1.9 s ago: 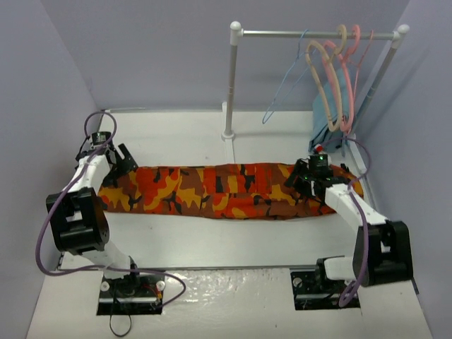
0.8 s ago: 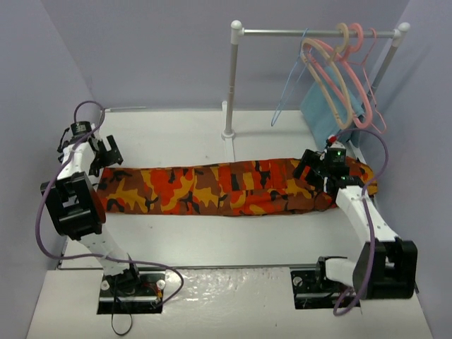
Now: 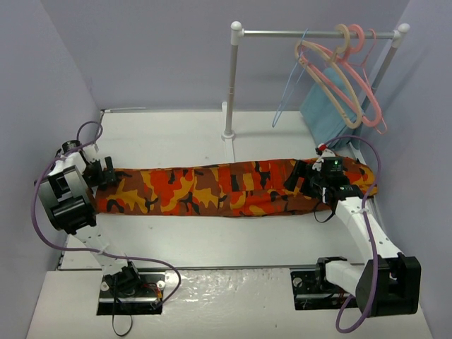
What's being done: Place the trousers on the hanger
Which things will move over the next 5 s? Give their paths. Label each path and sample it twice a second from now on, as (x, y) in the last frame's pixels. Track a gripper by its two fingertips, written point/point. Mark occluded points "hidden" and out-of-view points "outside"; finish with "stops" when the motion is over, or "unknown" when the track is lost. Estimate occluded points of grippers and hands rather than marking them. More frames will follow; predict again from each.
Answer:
orange camouflage trousers: (238, 189) (239, 189) (217, 182) (189, 180) (224, 185) (247, 190) (256, 190) (261, 189) (264, 196) stops
robot's left gripper: (95, 193)/(117, 186) (115, 188)/(118, 188) (99, 161)/(99, 161) (61, 133)/(61, 133) (195, 141)/(195, 141) (278, 162)/(278, 162) (292, 161)/(292, 161) (299, 157)/(299, 157) (309, 188)/(316, 187) (282, 178)/(294, 178) (216, 200)/(222, 200)
robot's right gripper: (285, 184)/(304, 189) (284, 184)/(303, 189) (278, 186)/(297, 190) (274, 179)/(294, 181) (281, 160)/(302, 161) (302, 135)/(327, 137) (304, 138)/(329, 141) (304, 141)/(330, 144) (303, 146)/(328, 150) (299, 161)/(319, 166) (288, 195)/(299, 200)

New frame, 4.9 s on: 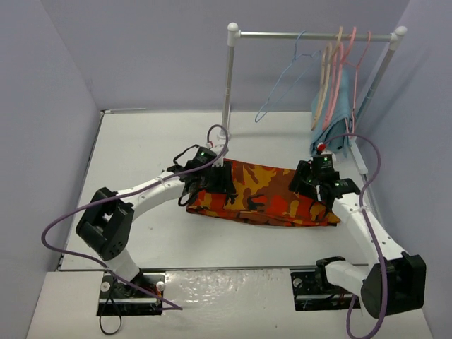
orange camouflage trousers: (260, 196) (264, 199) (264, 203) (266, 203) stops
blue wire hanger: (290, 76) (290, 77) (291, 77) (291, 77) (291, 77) (290, 76) (290, 76) (291, 76) (292, 76) (293, 76) (288, 64)
robot's left gripper: (228, 191)/(235, 192) (215, 213)/(221, 213) (211, 224)/(218, 224) (199, 194)/(202, 193) (200, 189)/(205, 187) (207, 114)/(227, 118) (259, 99)/(275, 107) (270, 102)/(276, 105) (277, 103)/(282, 106) (278, 104)/(278, 104) (269, 84)/(269, 84)
robot's right gripper: (290, 186)/(302, 191) (294, 197)/(305, 206) (294, 185)/(307, 193) (285, 184)/(287, 186) (300, 181)/(304, 184) (305, 165)/(321, 173) (302, 171)/(319, 177) (301, 175)/(317, 181) (300, 178)/(317, 184) stops

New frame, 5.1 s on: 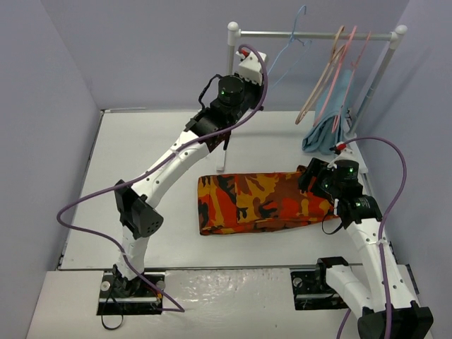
orange camouflage trousers: (268, 202) (268, 202) (268, 202) (268, 202) (271, 202) (274, 201) (265, 202) (262, 200) (255, 195) (252, 195) (251, 195)
blue wire hanger: (286, 59) (247, 95) (209, 130) (170, 165) (174, 174) (178, 179) (185, 177) (194, 178) stops
robot's left gripper: (266, 85)/(266, 85) (242, 116)/(242, 116) (190, 161)/(190, 161) (160, 199)/(160, 199) (159, 208)/(159, 208) (165, 211)/(165, 211) (172, 207)/(172, 207) (179, 207)/(179, 207) (184, 204)/(184, 204) (186, 204)/(186, 204) (189, 206)/(189, 206)
robot's right gripper: (299, 179)/(316, 184) (291, 183)/(307, 187) (254, 206)/(271, 205) (208, 205)/(223, 200) (195, 210)/(209, 204) (207, 206)/(208, 206) (204, 198)/(205, 198) (203, 193)/(204, 192) (198, 178)/(199, 178) (186, 177)/(197, 176) (197, 179)/(206, 176)

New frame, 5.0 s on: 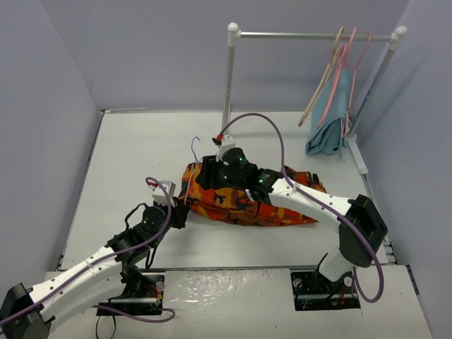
orange camouflage trousers: (251, 195) (251, 195) (251, 195) (251, 195) (252, 195) (254, 197) (255, 197) (251, 197) (243, 196) (235, 195) (227, 191)
blue wire hanger: (195, 178) (196, 178) (196, 178) (196, 178) (199, 180) (203, 185) (204, 187) (206, 188) (210, 188) (213, 187) (211, 179)
robot's left gripper: (189, 206)/(189, 206) (191, 206)/(191, 206) (192, 206)/(192, 206) (192, 206)/(192, 206) (188, 203)/(201, 204) (165, 195)/(183, 189) (185, 212)/(200, 202) (201, 203)/(202, 203) (196, 183)/(196, 183) (188, 180)/(188, 180) (184, 179)/(184, 179)
robot's right gripper: (197, 179)/(206, 176) (191, 163)/(204, 162) (191, 159)/(201, 155) (190, 158)/(194, 156) (196, 156)/(196, 156) (202, 159)/(202, 159) (202, 162)/(202, 162) (202, 163)/(202, 163) (206, 161)/(206, 161) (210, 164)/(210, 164) (215, 155)/(216, 155)

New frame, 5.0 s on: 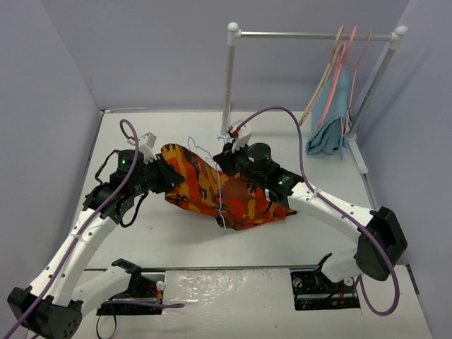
orange camouflage trousers: (227, 191) (227, 191) (227, 192) (226, 191) (225, 196) (223, 201) (219, 204) (214, 196) (214, 183) (226, 168) (227, 167)
blue wire hanger: (211, 179) (209, 178) (208, 179) (214, 184) (220, 190) (218, 195) (216, 195) (217, 171) (222, 151) (226, 136) (230, 136)
robot's left gripper: (184, 179)/(184, 179) (186, 178)/(186, 178) (189, 176)/(189, 176) (192, 173)/(192, 173) (185, 184)/(185, 184) (187, 193)/(187, 193) (179, 207)/(179, 207) (174, 215)/(175, 215) (181, 211)/(185, 211) (200, 192)/(209, 190) (200, 178)/(220, 178)
robot's right gripper: (216, 155)/(216, 155) (215, 157)/(215, 157) (214, 156)/(214, 156) (216, 161)/(216, 161) (218, 167)/(218, 167) (210, 173)/(210, 173) (209, 169)/(209, 169) (211, 138)/(211, 138) (218, 120)/(218, 120) (223, 105)/(223, 105) (228, 104)/(228, 104)

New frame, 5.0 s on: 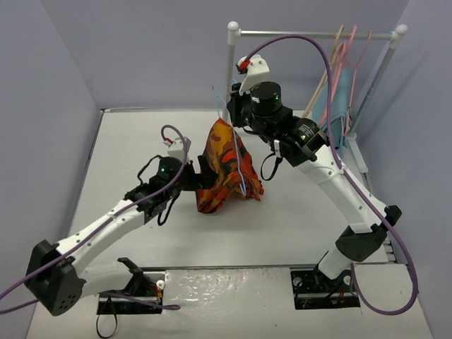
orange camouflage trousers: (227, 167) (232, 171) (229, 174) (226, 176) (224, 174) (223, 174) (221, 182) (224, 181) (245, 149) (263, 115) (258, 114)
blue wire hanger: (230, 136) (221, 144) (217, 146) (212, 149) (210, 146) (210, 144) (210, 145) (218, 135) (240, 106) (258, 73) (255, 76)
robot's left gripper: (197, 176)/(217, 176) (177, 162)/(201, 165) (196, 166)/(221, 171) (203, 163)/(223, 166) (210, 158)/(226, 160) (217, 156)/(217, 156) (211, 153)/(211, 153) (213, 146)/(213, 146) (240, 116)/(240, 116) (257, 76)/(257, 76) (250, 73)/(250, 73)
robot's right gripper: (228, 104)/(228, 104) (217, 114)/(217, 114) (206, 122)/(207, 122) (205, 121)/(205, 121) (208, 115)/(208, 115) (212, 111)/(213, 111) (211, 100)/(233, 100) (250, 112)/(279, 113) (290, 139)/(320, 144) (285, 152)/(314, 157) (287, 153)/(315, 159)

